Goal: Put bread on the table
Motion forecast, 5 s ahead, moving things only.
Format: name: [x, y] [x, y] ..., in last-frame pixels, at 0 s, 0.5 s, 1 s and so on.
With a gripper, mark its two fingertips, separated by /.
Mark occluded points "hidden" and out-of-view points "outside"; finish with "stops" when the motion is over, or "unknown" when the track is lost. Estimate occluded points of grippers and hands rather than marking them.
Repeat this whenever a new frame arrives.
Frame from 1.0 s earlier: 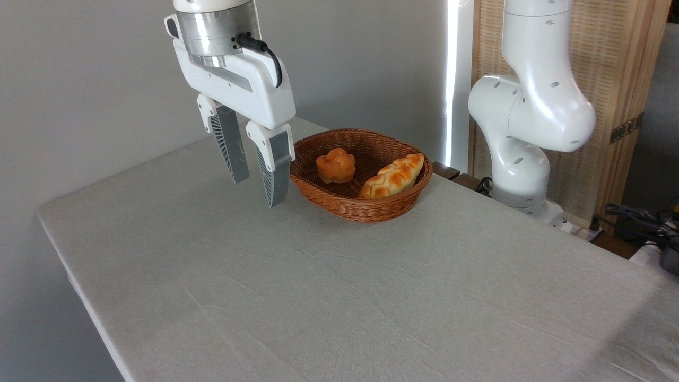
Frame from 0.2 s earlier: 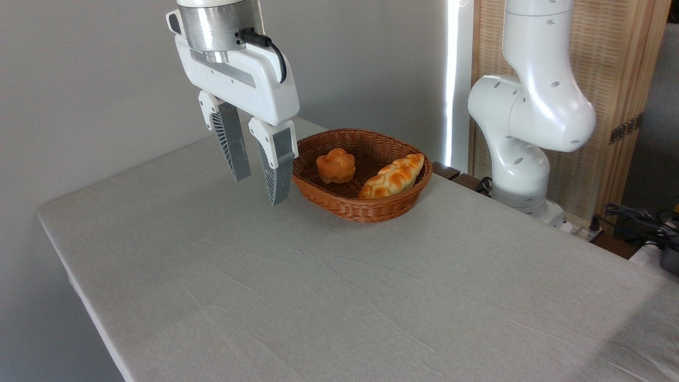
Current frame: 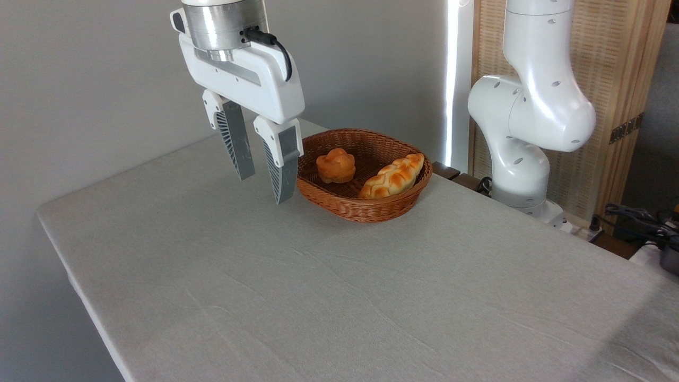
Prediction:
robot gripper: [282, 202]/[246, 177] [306, 201]/[272, 176] [327, 188]/[298, 168] [321, 168]/[301, 148] [324, 169]/[310, 148] [320, 172]/[312, 151] [321, 171]/[314, 151] [326, 177]/[318, 156] [332, 187]/[324, 166] [332, 183]/[327, 169] [329, 177]/[324, 163]

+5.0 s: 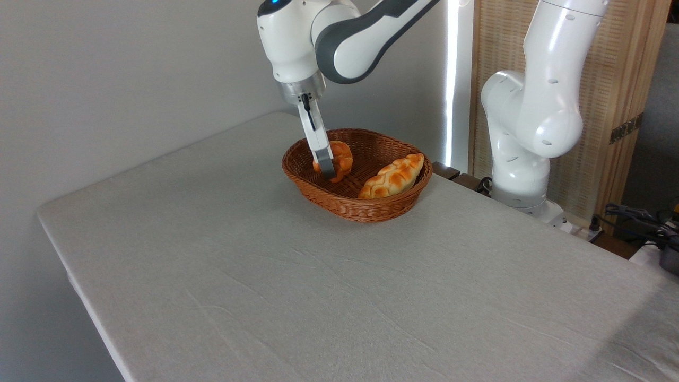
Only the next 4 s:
small round bread bun: [333, 160] [286, 179] [239, 198] [226, 216] [241, 223] [243, 220] [246, 213] stops
robot gripper: [329, 177]/[324, 163] [279, 195]/[279, 180] [230, 213]/[235, 196] [214, 231]/[223, 212] [224, 234]/[236, 214] [223, 220]/[231, 195] [231, 191]/[215, 166] [245, 185]/[222, 160] [258, 179]/[228, 154]

